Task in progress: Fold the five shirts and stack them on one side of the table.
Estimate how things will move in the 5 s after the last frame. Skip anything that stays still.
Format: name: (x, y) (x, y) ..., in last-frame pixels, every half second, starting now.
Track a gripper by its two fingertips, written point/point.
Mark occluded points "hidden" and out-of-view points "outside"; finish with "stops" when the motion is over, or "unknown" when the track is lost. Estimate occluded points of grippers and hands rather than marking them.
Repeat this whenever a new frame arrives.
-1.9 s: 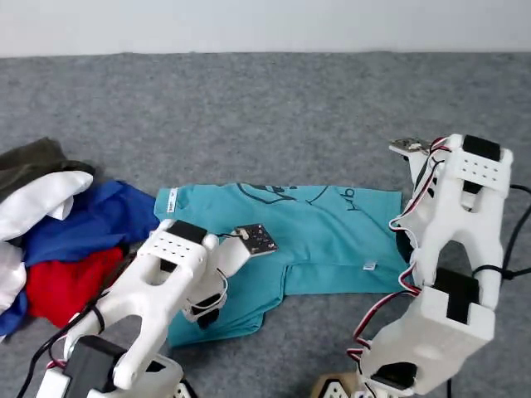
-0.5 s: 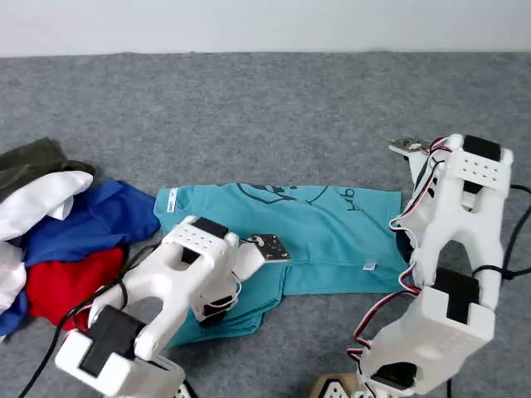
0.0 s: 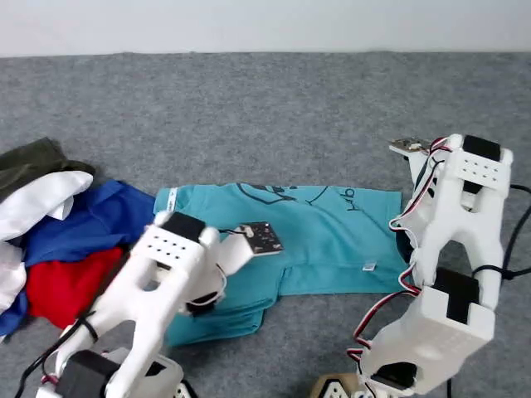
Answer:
left gripper: (203, 289)/(209, 287) (175, 284)/(181, 282) (154, 268)/(159, 265) (132, 252)/(137, 248) (123, 245)/(128, 241) (122, 245)/(127, 241) (115, 247)/(120, 242) (73, 262)/(77, 257) (21, 295)/(24, 290) (14, 300)/(17, 295) (14, 300)/(17, 295)
right gripper: (407, 258)/(402, 251) (407, 258)/(402, 251) (400, 238)/(394, 232) (393, 218)/(387, 213) (388, 203)/(382, 198) (384, 185)/(378, 180) (376, 208)/(370, 203) (342, 237)/(335, 232) (265, 292)/(259, 278) (223, 326)/(220, 303) (215, 314)/(212, 298)

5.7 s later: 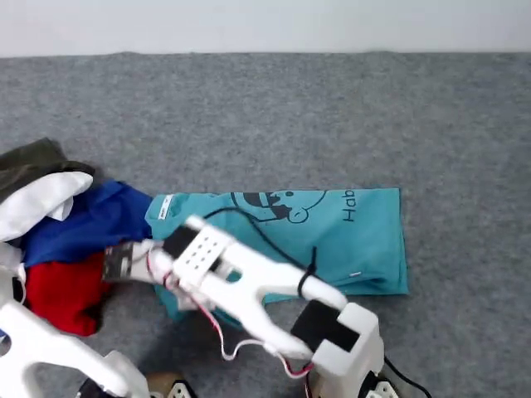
teal printed T-shirt: (271, 248) (279, 238) (279, 238) (279, 238) (279, 238) (279, 238) (279, 238) (336, 233) (334, 229) (312, 230) (291, 232)
left gripper: (14, 300)/(17, 295) (14, 300)/(17, 295) (14, 300)/(17, 295) (14, 300)/(17, 295) (14, 300)/(17, 295) (14, 300)/(17, 295) (14, 300)/(17, 295) (14, 300)/(17, 295) (29, 292)/(32, 287) (36, 291)/(40, 286) (41, 293)/(45, 289)
right gripper: (204, 297)/(202, 290) (211, 234)/(208, 227) (270, 232)/(258, 230) (329, 231)/(308, 232) (387, 229)/(358, 235) (403, 240)/(367, 239) (385, 241)/(371, 240) (442, 230)/(436, 226) (400, 191)/(394, 188) (340, 198)/(334, 195) (282, 218)/(276, 216)

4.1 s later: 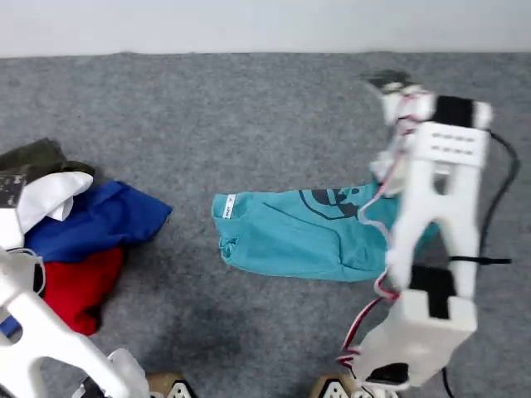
teal printed T-shirt: (329, 228) (308, 230) (287, 233) (278, 234) stops
left gripper: (32, 289)/(36, 284) (37, 291)/(41, 287) (42, 294)/(46, 289) (44, 294)/(48, 290) (44, 294)/(48, 290) (44, 294)/(48, 290) (44, 294)/(48, 290) (44, 294)/(48, 290) (49, 281)/(54, 276) (41, 282)/(44, 277) (30, 289)/(34, 284)
right gripper: (386, 182)/(380, 179) (328, 202)/(322, 199) (270, 223)/(265, 220) (263, 222)/(257, 220) (289, 207)/(283, 205) (298, 218)/(291, 217) (291, 231)/(285, 230) (280, 254)/(273, 253) (311, 236)/(305, 235) (278, 253)/(271, 252) (230, 236)/(224, 235)

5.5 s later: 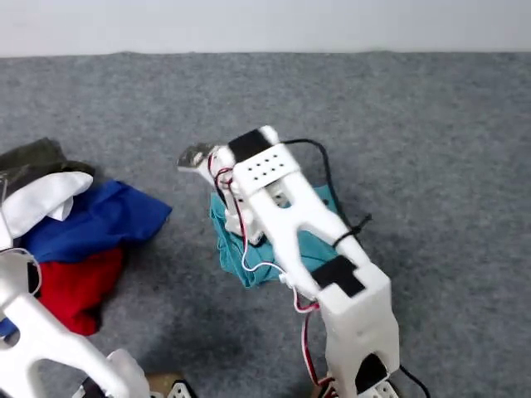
teal printed T-shirt: (278, 235) (275, 237) (273, 238) (269, 235) (268, 235) (268, 235) (268, 235) (268, 236) stops
right gripper: (262, 245)/(256, 245) (235, 240)/(228, 239) (225, 242)/(218, 241) (214, 222)/(208, 221) (241, 202)/(234, 201) (267, 198)/(260, 197) (263, 211)/(256, 210) (256, 230)/(249, 229) (251, 249)/(244, 249) (245, 264)/(238, 264) (236, 260)/(230, 260)

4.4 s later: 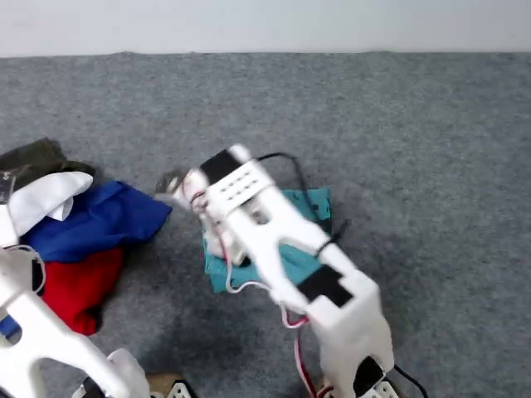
teal printed T-shirt: (268, 240) (267, 240) (266, 240) (266, 240) (266, 240) (268, 239) (271, 239) (271, 239) (271, 239) (269, 240) (286, 247)
left gripper: (32, 287)/(36, 282) (22, 292)/(25, 287) (11, 297)/(14, 292) stops
right gripper: (246, 265)/(240, 265) (238, 261)/(231, 260) (230, 257)/(223, 256) (235, 219)/(228, 218) (273, 211)/(264, 211) (313, 215)/(301, 217) (339, 204)/(319, 209) (357, 218)/(323, 228) (357, 251)/(317, 263) (342, 265)/(305, 275) (342, 269)/(334, 273)

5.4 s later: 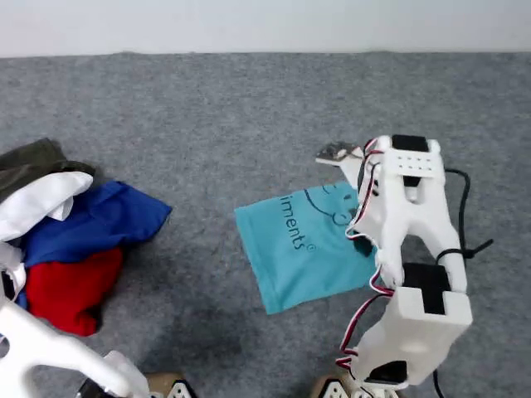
teal printed T-shirt: (309, 243) (302, 219) (302, 214) (303, 213) (304, 212) (304, 211) (307, 208) (353, 210) (400, 218) (448, 228) (496, 239)
right gripper: (371, 250)/(365, 253) (355, 197)/(349, 196) (346, 195)/(333, 189) (339, 205)/(318, 196) (331, 215)/(304, 204) (321, 224)/(296, 215) (304, 214)/(297, 211) (355, 206)/(347, 204) (407, 211)/(400, 209) (461, 225)/(454, 222) (514, 239)/(508, 235)

